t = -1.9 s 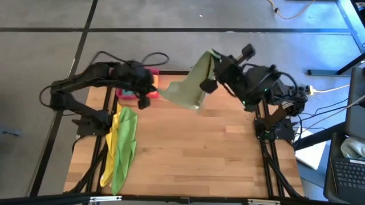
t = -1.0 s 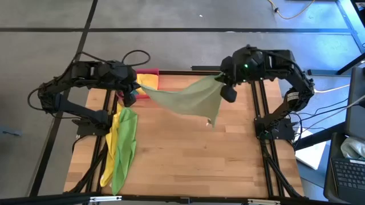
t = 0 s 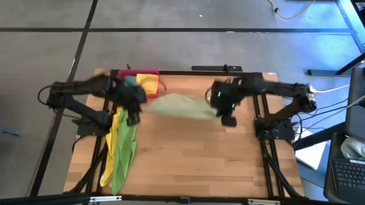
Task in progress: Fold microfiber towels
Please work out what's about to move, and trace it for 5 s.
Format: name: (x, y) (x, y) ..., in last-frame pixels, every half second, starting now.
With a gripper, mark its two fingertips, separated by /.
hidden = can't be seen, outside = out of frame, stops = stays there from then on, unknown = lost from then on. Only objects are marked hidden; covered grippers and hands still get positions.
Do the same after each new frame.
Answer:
pale green microfiber towel: (181, 108) (182, 137) (184, 137) (184, 135) stops
robot's left gripper: (142, 111)/(142, 111) (146, 146)/(146, 146) (149, 138)/(149, 138) (149, 129)/(149, 129) (150, 126)/(150, 126) (152, 128)/(152, 128) (150, 125)/(151, 128) (150, 124)/(152, 127) (152, 129)/(154, 132) (154, 128)/(155, 131) (149, 121)/(150, 125)
robot's right gripper: (218, 118)/(218, 118) (218, 153)/(218, 153) (215, 136)/(215, 136) (217, 127)/(217, 126) (214, 123)/(215, 122) (216, 124)/(216, 123) (216, 125)/(216, 123) (222, 117)/(224, 111) (208, 116)/(211, 111) (206, 126)/(209, 122) (190, 128)/(192, 124)

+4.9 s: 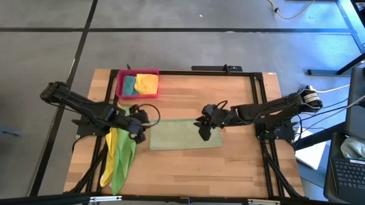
pale green microfiber towel: (185, 134) (185, 134) (185, 134) (185, 134) (185, 134) (185, 134) (185, 134) (185, 134) (182, 138) (182, 142) (183, 142)
robot's left gripper: (150, 123)/(151, 127) (145, 116)/(146, 120) (146, 109)/(147, 112) (146, 109)/(147, 112) (147, 111)/(148, 114) (147, 115)/(147, 118) (147, 115)/(147, 118) (146, 116)/(147, 119) (146, 116)/(147, 119) (143, 130)/(142, 134) (141, 149)/(138, 154)
robot's right gripper: (194, 125)/(196, 121) (167, 136)/(170, 127) (159, 149)/(160, 141) (156, 153)/(158, 144) (156, 156)/(157, 147) (153, 155)/(154, 148) (152, 154)/(153, 146) (153, 152)/(153, 149) (152, 158)/(152, 158) (161, 164)/(161, 164) (160, 158)/(160, 158)

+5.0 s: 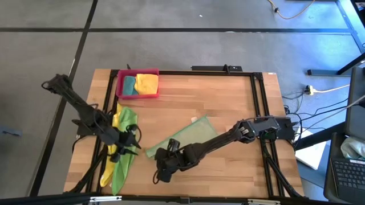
pale green microfiber towel: (183, 142) (183, 142) (184, 142) (185, 142) (189, 143) (193, 142) (196, 141) (200, 141) stops
robot's left gripper: (141, 149)/(138, 154) (149, 154)/(146, 160) (153, 153)/(152, 160) (156, 153)/(155, 160) (155, 158)/(155, 159) (166, 154)/(166, 154) (177, 144)/(177, 144) (193, 142)/(193, 142) (189, 138)/(189, 138) (191, 133)/(191, 133) (193, 128)/(193, 128)
robot's right gripper: (160, 158)/(160, 158) (160, 158)/(160, 157) (160, 158)/(160, 158) (161, 157)/(161, 156) (165, 159)/(165, 159) (173, 162)/(173, 161) (189, 155)/(190, 155) (195, 159)/(196, 159) (193, 148)/(193, 148) (204, 143)/(204, 143) (214, 144)/(214, 143)

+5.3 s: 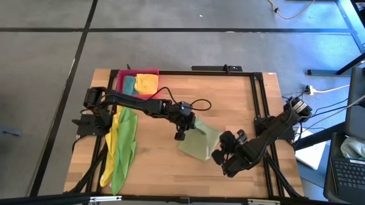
robot's left gripper: (196, 128)/(196, 128) (200, 131)/(200, 131) (203, 130)/(203, 130) (204, 123)/(204, 124) (201, 124)/(201, 124) (204, 120)/(204, 122) (198, 119)/(198, 122) (201, 122)/(201, 125) (212, 127)/(212, 129) stops
robot's right gripper: (221, 141)/(221, 141) (227, 138)/(227, 138) (229, 140)/(229, 139) (230, 139)/(231, 139) (231, 137)/(232, 136) (230, 136)/(231, 135) (227, 129)/(228, 129) (209, 150)/(209, 149) (204, 145)/(205, 145) (206, 159)/(206, 159) (205, 153)/(205, 152)

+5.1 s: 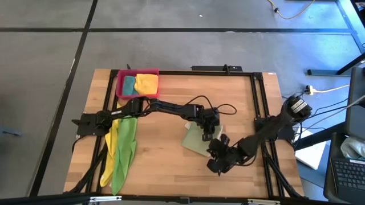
pale green microfiber towel: (202, 138) (201, 137) (200, 131) (200, 131) (199, 132) (199, 132) (199, 133) (200, 134) (198, 133) (195, 134) (191, 138)
robot's left gripper: (213, 129)/(213, 131) (209, 127)/(210, 130) (206, 110)/(207, 112) (197, 106)/(197, 109) (185, 99)/(186, 103) (162, 97)/(163, 100) (162, 107)/(163, 109) (168, 108)/(169, 110) (168, 110)/(169, 112) (171, 106)/(172, 109) (183, 109)/(183, 114)
robot's right gripper: (207, 151)/(207, 151) (208, 157)/(208, 157) (218, 136)/(220, 134) (221, 136)/(226, 135) (217, 136)/(223, 137) (208, 135)/(213, 136) (211, 139)/(216, 138) (210, 134)/(215, 134) (209, 130)/(213, 130) (210, 129)/(210, 128) (198, 133)/(198, 132)

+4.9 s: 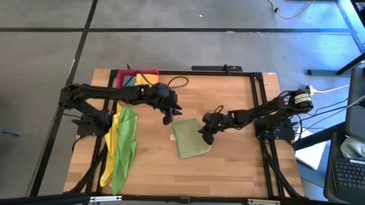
pale green microfiber towel: (191, 138) (189, 137) (189, 137) (189, 137) (189, 137) (190, 138) (186, 129) (166, 105) (149, 89) (140, 81) (140, 82)
robot's left gripper: (182, 110)/(182, 114) (183, 114)/(181, 120) (186, 115)/(184, 120) (186, 120)/(184, 125) (189, 126)/(185, 132) (192, 129)/(190, 133) (191, 123)/(191, 123) (168, 101)/(168, 101) (143, 75)/(143, 75) (138, 72)/(138, 72) (137, 73)/(137, 73)
robot's right gripper: (199, 132)/(199, 132) (194, 129)/(194, 129) (195, 130)/(195, 130) (195, 132)/(195, 131) (195, 133)/(195, 132) (195, 131)/(195, 131) (195, 128)/(195, 127) (203, 110)/(204, 105) (205, 104)/(207, 99) (207, 96)/(209, 92) (207, 96)/(209, 92)

